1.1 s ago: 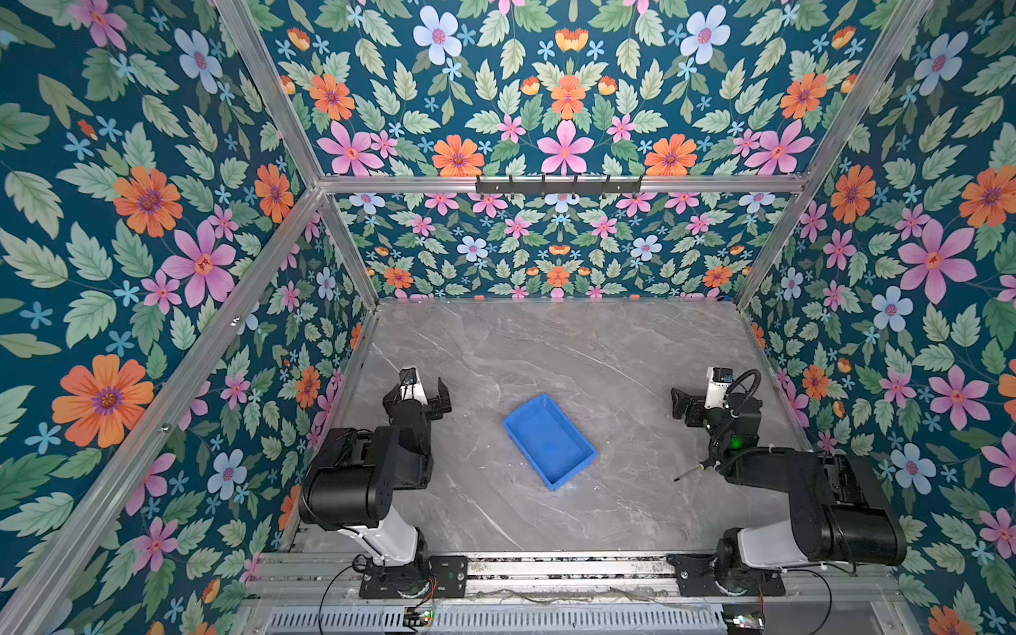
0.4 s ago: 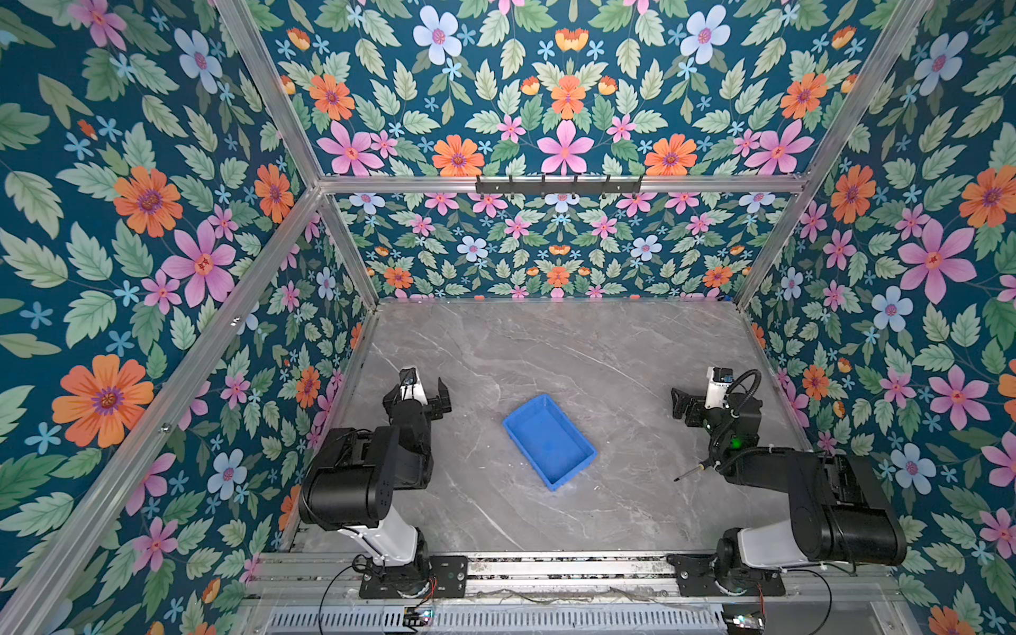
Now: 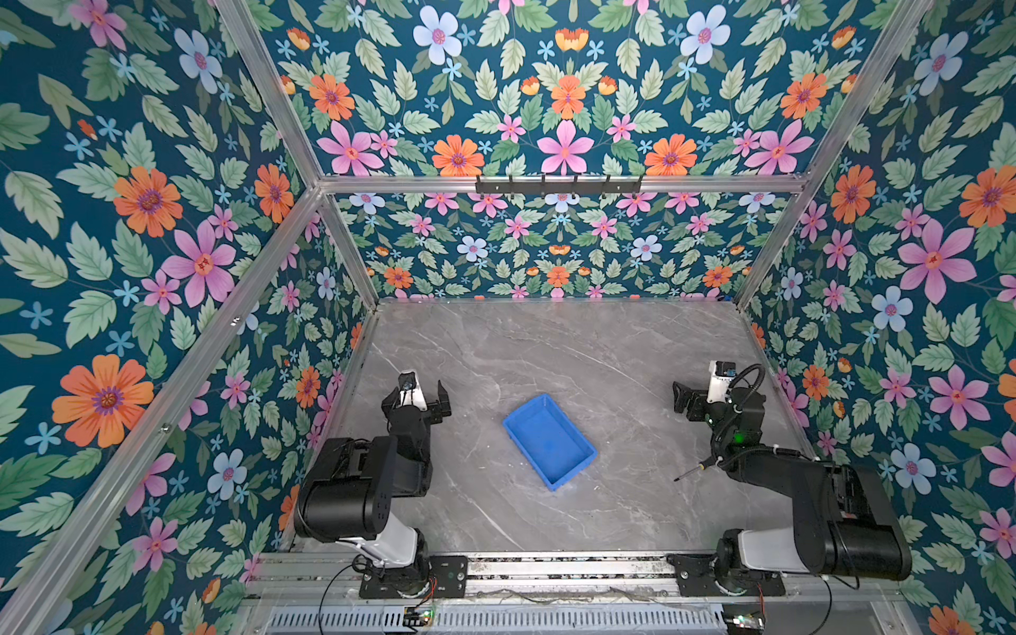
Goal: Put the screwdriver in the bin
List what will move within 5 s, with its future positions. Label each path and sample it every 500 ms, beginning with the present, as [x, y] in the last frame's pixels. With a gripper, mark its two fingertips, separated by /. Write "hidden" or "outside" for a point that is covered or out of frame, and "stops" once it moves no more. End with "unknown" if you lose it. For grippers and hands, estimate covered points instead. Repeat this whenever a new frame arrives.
yellow and black screwdriver: [702, 467] [702, 467] [702, 467] [702, 467] [702, 467] [702, 467] [704, 467] [702, 459] [689, 443] [667, 428] [613, 414]
left gripper: [440, 381]/[397, 386] [475, 364]/[438, 364] [560, 406]/[535, 384] [603, 448]/[581, 418] [614, 460]/[593, 427] [613, 460]/[592, 427] [612, 459]/[591, 426] [607, 455]/[587, 424] [595, 455]/[575, 423] [580, 455]/[560, 423] [552, 462]/[532, 429]
right gripper: [673, 383]/[713, 383] [670, 379]/[710, 379] [692, 416]/[724, 419] [700, 437]/[725, 450] [699, 444]/[722, 465] [704, 451]/[721, 466] [706, 454]/[716, 461] [703, 446]/[713, 452] [688, 428]/[698, 434] [665, 412]/[674, 416] [606, 402]/[618, 402]

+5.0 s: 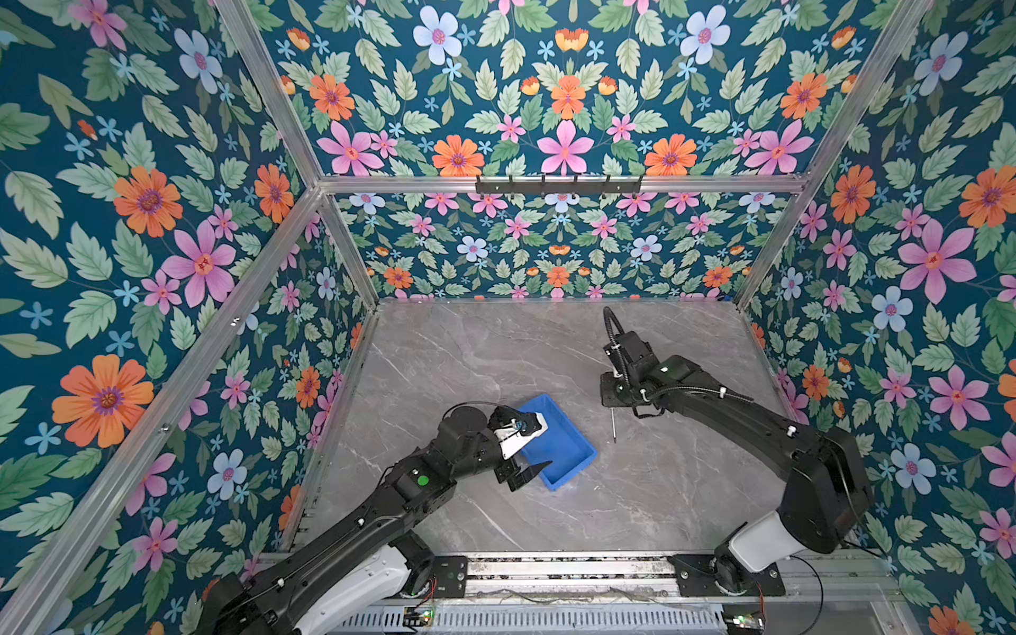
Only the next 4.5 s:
yellow and black screwdriver: [613, 414] [564, 424] [557, 439] [559, 446] [557, 441] stops
left gripper: [552, 462]/[532, 429] [534, 472]/[514, 438] [525, 475]/[506, 441] [522, 469]/[503, 438] [518, 452]/[493, 428] [514, 434]/[484, 418] [503, 418]/[468, 408] [481, 402]/[444, 398] [460, 387]/[421, 387] [448, 378]/[406, 381]
right gripper: [606, 402]/[618, 402] [555, 414]/[565, 412] [546, 431]/[556, 427] [553, 434]/[566, 429] [563, 418]/[583, 413] [573, 403]/[601, 397] [592, 393]/[624, 388] [622, 393]/[656, 390] [653, 392]/[689, 392] [671, 392]/[708, 394]

